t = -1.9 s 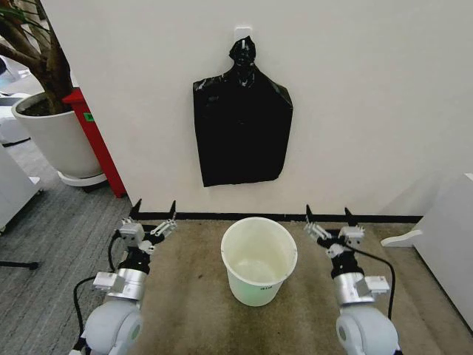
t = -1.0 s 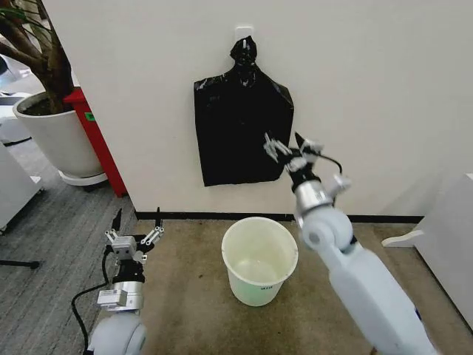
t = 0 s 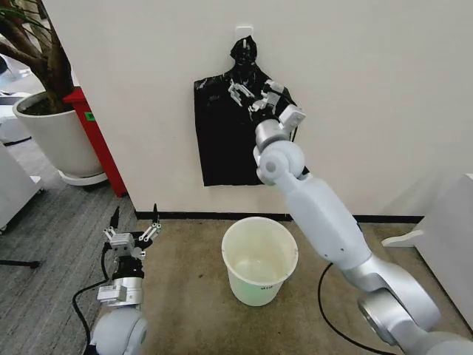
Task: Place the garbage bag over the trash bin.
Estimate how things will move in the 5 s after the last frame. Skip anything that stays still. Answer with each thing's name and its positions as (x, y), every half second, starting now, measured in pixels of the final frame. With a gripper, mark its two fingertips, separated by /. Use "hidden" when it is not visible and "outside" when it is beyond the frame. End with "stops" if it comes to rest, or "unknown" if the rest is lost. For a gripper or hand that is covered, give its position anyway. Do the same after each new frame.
robot's right gripper: (259, 84)/(234, 71) (259, 81)/(234, 69) (254, 75)/(237, 67) (246, 76)/(242, 74) (249, 74)/(249, 74) (250, 84)/(241, 80) (254, 90)/(232, 80) (261, 81)/(239, 64) (260, 79)/(242, 64) (254, 78)/(248, 74) (250, 84)/(250, 84)

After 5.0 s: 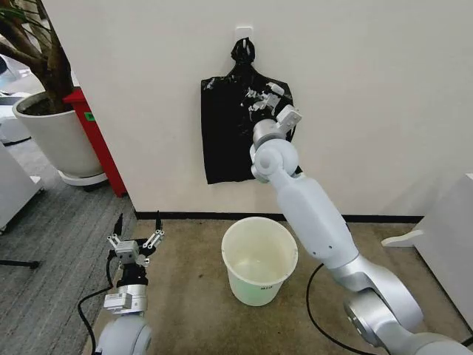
robot's right gripper: (250, 84)/(250, 84) (245, 102)/(245, 102) (248, 112)/(248, 112) (248, 123)/(248, 123) (247, 135)/(247, 135) (245, 145)/(245, 145) (244, 159)/(244, 159) (244, 171)/(244, 171) (244, 187)/(244, 187) (242, 201)/(242, 201) (243, 209)/(243, 209)

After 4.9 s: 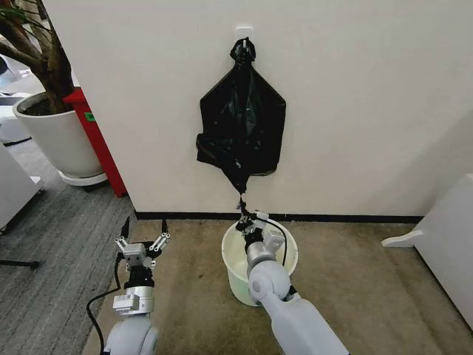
robot's left gripper: (129, 219)/(161, 217) (129, 219)/(162, 217) (129, 218)/(162, 216) (132, 221)/(165, 219) (131, 221)/(164, 219) (132, 222)/(164, 220) (130, 220)/(163, 218) (130, 218)/(163, 216) (130, 217)/(163, 215) (130, 206)/(163, 204) (146, 163)/(175, 162)
robot's right gripper: (242, 208)/(242, 208) (244, 206)/(244, 206) (280, 180)/(265, 176) (298, 102)/(266, 98) (258, 120)/(228, 116) (261, 136)/(234, 133) (263, 136)/(244, 134) (256, 131)/(252, 130) (258, 128)/(257, 128) (280, 115)/(280, 115) (265, 124)/(265, 124)

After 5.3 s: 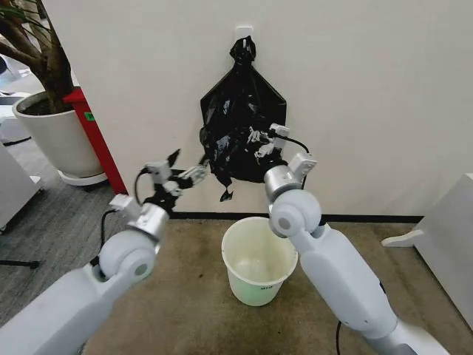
robot's left gripper: (182, 151)/(209, 152) (193, 118)/(221, 123) (201, 122)/(228, 130) (197, 120)/(224, 132) (206, 117)/(234, 123) (194, 111)/(222, 112) (205, 117)/(232, 119) (204, 121)/(227, 123) (210, 120)/(236, 123) (190, 125)/(216, 126) (184, 125)/(210, 126)
robot's right gripper: (251, 120)/(251, 120) (245, 117)/(245, 117) (249, 117)/(249, 117) (253, 118)/(253, 118) (253, 119)/(253, 119) (253, 122)/(253, 122) (254, 121)/(254, 121) (255, 122)/(255, 122) (255, 122)/(255, 122) (261, 107)/(246, 104) (242, 113)/(212, 107)

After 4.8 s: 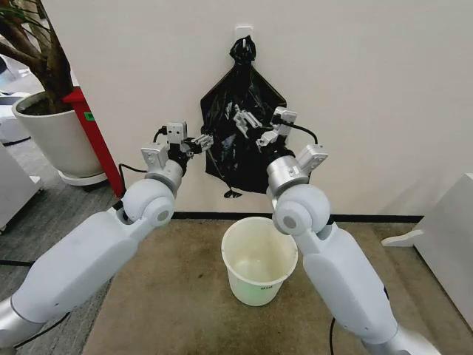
robot's left gripper: (184, 125)/(210, 126) (181, 125)/(207, 126) (177, 126)/(203, 128) (174, 129)/(200, 131) (173, 131)/(199, 133) (170, 134)/(196, 137) (168, 138)/(194, 140) (173, 135)/(199, 138) (217, 125)/(242, 131) (211, 121)/(237, 126) (192, 122)/(217, 124)
robot's right gripper: (260, 104)/(235, 98) (239, 119)/(211, 114) (251, 125)/(225, 119) (262, 125)/(237, 118) (267, 118)/(243, 108) (271, 118)/(250, 107) (271, 109)/(262, 104) (260, 108)/(260, 108) (236, 90)/(235, 90) (250, 91)/(250, 91) (251, 94)/(251, 94)

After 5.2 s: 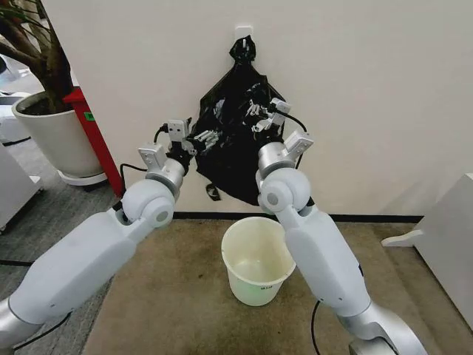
robot's left gripper: (190, 120)/(216, 121) (191, 126)/(216, 127) (209, 132)/(233, 135) (221, 130)/(238, 133) (217, 125)/(218, 125) (206, 116)/(206, 116) stops
robot's right gripper: (253, 93)/(253, 93) (248, 87)/(248, 87) (235, 80)/(234, 80) (236, 81)/(235, 81) (238, 86)/(238, 86) (249, 93)/(246, 92) (255, 95)/(235, 88) (265, 124)/(235, 118) (260, 116)/(224, 119) (255, 121)/(222, 124) (254, 121)/(234, 123)

